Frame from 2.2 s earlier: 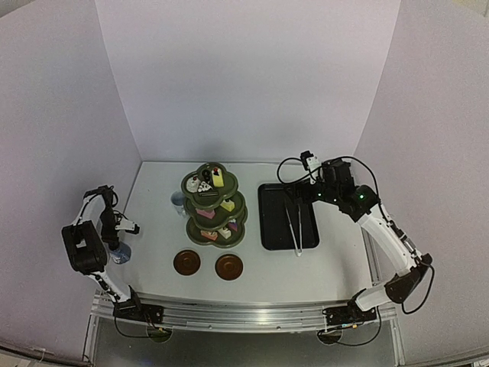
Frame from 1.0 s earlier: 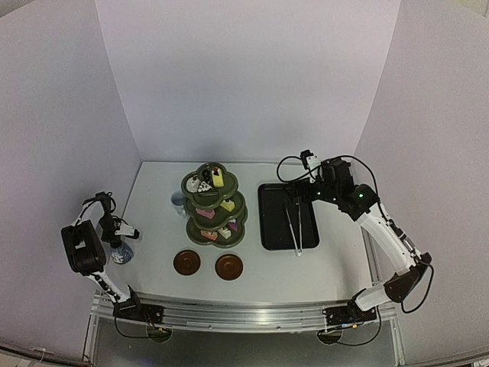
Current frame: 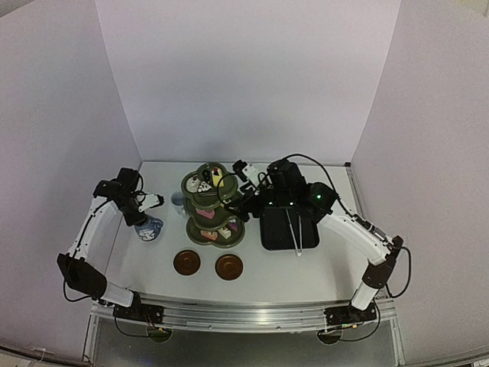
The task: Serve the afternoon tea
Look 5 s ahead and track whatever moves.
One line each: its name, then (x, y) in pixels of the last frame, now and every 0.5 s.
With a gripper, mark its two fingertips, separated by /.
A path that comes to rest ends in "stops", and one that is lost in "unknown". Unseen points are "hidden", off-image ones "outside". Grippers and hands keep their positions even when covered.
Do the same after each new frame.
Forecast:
blue patterned pitcher: (149, 228) (170, 218) (172, 219) (172, 222) (177, 234) (196, 255) (208, 258) (217, 253) (221, 255) (222, 255) (228, 259)
left gripper: (143, 224)/(144, 221) (161, 217)/(162, 214) (163, 218)/(164, 215) (162, 220)/(164, 215) (158, 228)/(164, 220) (152, 241)/(164, 235) (164, 248)/(173, 243) (189, 256)/(194, 248) (209, 259)/(212, 246) (213, 259)/(215, 247) (221, 263)/(224, 252)
right gripper: (235, 219)/(227, 206) (186, 232)/(180, 223) (183, 229)/(176, 220) (181, 227)/(176, 218) (185, 232)/(182, 225) (203, 249)/(198, 243) (216, 252)/(212, 245) (226, 249)/(223, 242) (229, 251)/(226, 244) (233, 251)/(229, 243) (250, 254)/(243, 239)

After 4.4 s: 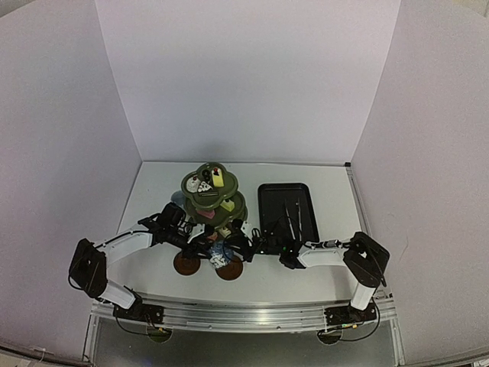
blue patterned pitcher: (221, 255) (227, 258) (232, 261) (230, 259) (230, 263) stops
left gripper: (211, 258)/(213, 246) (220, 262)/(222, 251) (228, 266)/(231, 255) (227, 263)/(231, 254) (227, 267)/(231, 257) (227, 268)/(232, 258) (226, 272)/(234, 258) (218, 257)/(227, 251) (159, 207)/(170, 196) (170, 198)/(174, 193) (176, 199)/(179, 196)
right gripper: (229, 251)/(226, 244) (247, 253)/(240, 240) (264, 256)/(255, 237) (282, 262)/(277, 243) (283, 262)/(277, 242) (283, 261)/(277, 242) (283, 262)/(277, 243) (283, 246)/(277, 229) (281, 230)/(275, 216) stops

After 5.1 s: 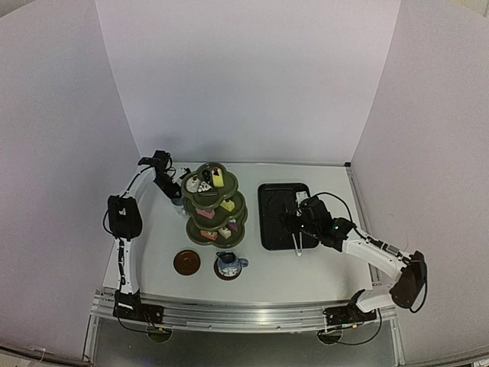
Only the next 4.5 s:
light blue mug: (180, 203) (179, 221) (177, 239) (181, 247) (184, 253) stops
left gripper: (176, 199)/(180, 196) (173, 217)/(175, 214) (169, 236)/(170, 233) (173, 245)/(173, 241) (177, 251)/(177, 248) (178, 254)/(178, 250) (179, 252)/(181, 243) (172, 231)/(176, 217) (150, 220)/(146, 204) (147, 229)/(142, 213)
right gripper: (283, 229)/(278, 216) (283, 229)/(278, 216) (282, 229)/(277, 216) (288, 233)/(283, 219) (293, 236)/(289, 222) (293, 236)/(289, 222) (294, 233)/(290, 219) (306, 218)/(305, 205) (340, 220)/(342, 208) (341, 239)/(342, 226)

